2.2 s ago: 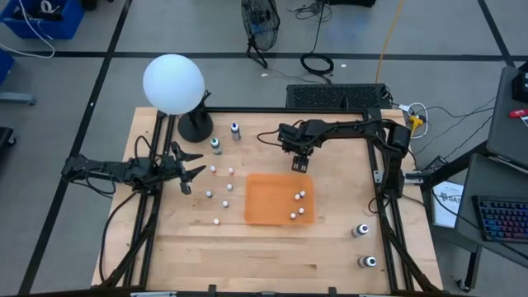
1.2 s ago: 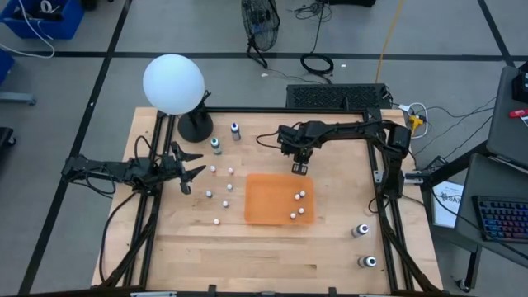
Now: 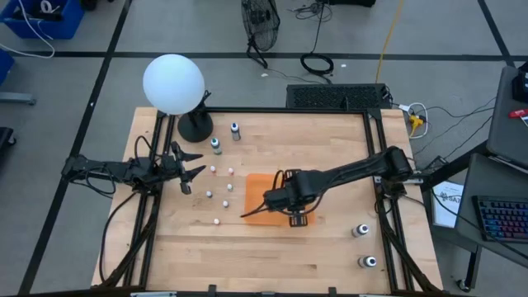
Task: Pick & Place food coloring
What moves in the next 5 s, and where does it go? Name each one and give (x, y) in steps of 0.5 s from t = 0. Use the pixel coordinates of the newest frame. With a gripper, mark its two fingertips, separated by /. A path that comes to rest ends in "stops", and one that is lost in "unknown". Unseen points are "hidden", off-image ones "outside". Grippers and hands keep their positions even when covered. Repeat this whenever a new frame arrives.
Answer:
robot's left gripper: (204, 155)/(207, 165) (204, 155)/(207, 165) (204, 155)/(207, 165) (204, 155)/(207, 165) (204, 155)/(207, 165) (204, 155)/(207, 165) (204, 155)/(207, 165) (205, 156)/(207, 166) (206, 160)/(208, 170) (205, 160)/(208, 168) (209, 167)/(215, 173)
robot's right gripper: (294, 201)/(293, 198) (292, 208)/(291, 205) (293, 210)/(293, 207) (294, 212)/(294, 202) (302, 202)/(303, 191) (326, 169)/(329, 158) (339, 168)/(340, 158) (338, 169)/(339, 160) (332, 176)/(332, 166) stops

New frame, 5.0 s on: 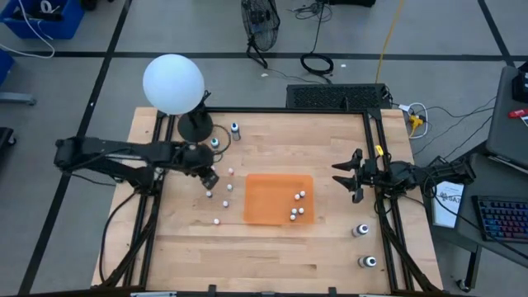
small white-capped food coloring bottle: (213, 170) hidden hidden hidden hidden hidden hidden hidden (262, 198) stops
robot's left gripper: (209, 167)/(215, 173) (208, 162)/(214, 168) (211, 166)/(217, 172) (212, 167)/(216, 172) (214, 172)/(216, 174) (244, 180)/(245, 183) (259, 192)/(259, 195) (262, 196)/(263, 200) (254, 176)/(256, 190) (233, 165)/(238, 175) (228, 165)/(234, 174)

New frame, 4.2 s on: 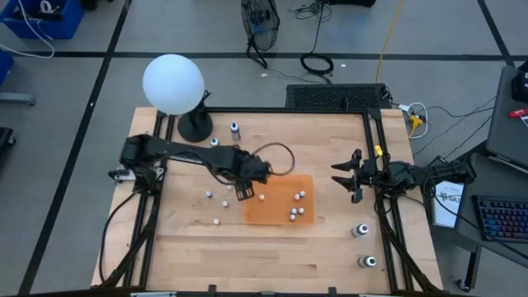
robot's left gripper: (240, 166)/(245, 179) (230, 166)/(235, 175) (231, 166)/(236, 174) (229, 168)/(233, 175) (230, 170)/(231, 173) (239, 167)/(240, 170) (256, 182)/(257, 186) (254, 190)/(255, 193) (253, 183)/(255, 195) (234, 170)/(239, 181) (229, 177)/(236, 188)

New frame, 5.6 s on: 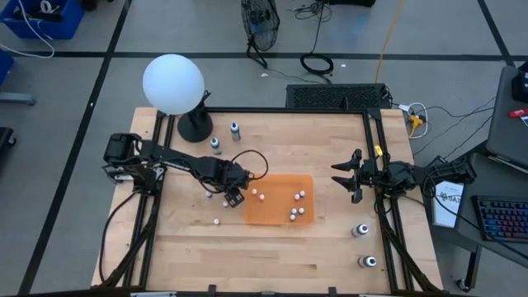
robot's left gripper: (227, 182)/(234, 192) (228, 183)/(233, 189) (232, 184)/(233, 187) (253, 190)/(254, 193) (256, 203)/(256, 206) (252, 192)/(256, 204) (214, 182)/(222, 192) (202, 188)/(211, 195) (206, 190)/(213, 196) (208, 192)/(210, 194) (247, 182)/(248, 185)

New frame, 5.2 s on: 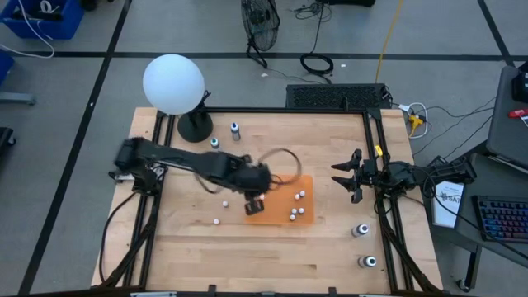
robot's left gripper: (261, 186)/(262, 189) (266, 205)/(267, 208) (263, 206)/(263, 213) (259, 200)/(260, 210) (230, 188)/(235, 195) (225, 199)/(231, 207) (222, 199)/(228, 207) (224, 202)/(226, 206) (237, 197)/(239, 200) (250, 207)/(251, 210) (249, 214)/(250, 217)

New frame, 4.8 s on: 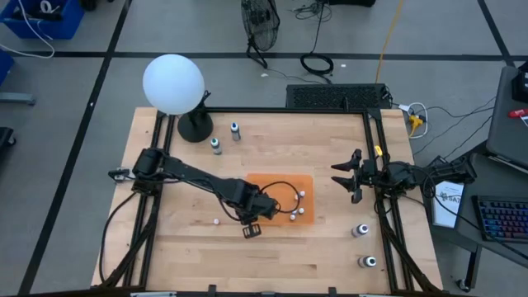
robot's left gripper: (249, 214)/(250, 217) (249, 214)/(249, 217) (250, 212)/(253, 221) (243, 202)/(245, 209) (215, 210)/(221, 219) (214, 216)/(221, 225) (214, 217)/(220, 224) (216, 219)/(218, 222) (229, 208)/(230, 211) (249, 174)/(250, 177) (249, 174)/(251, 177)

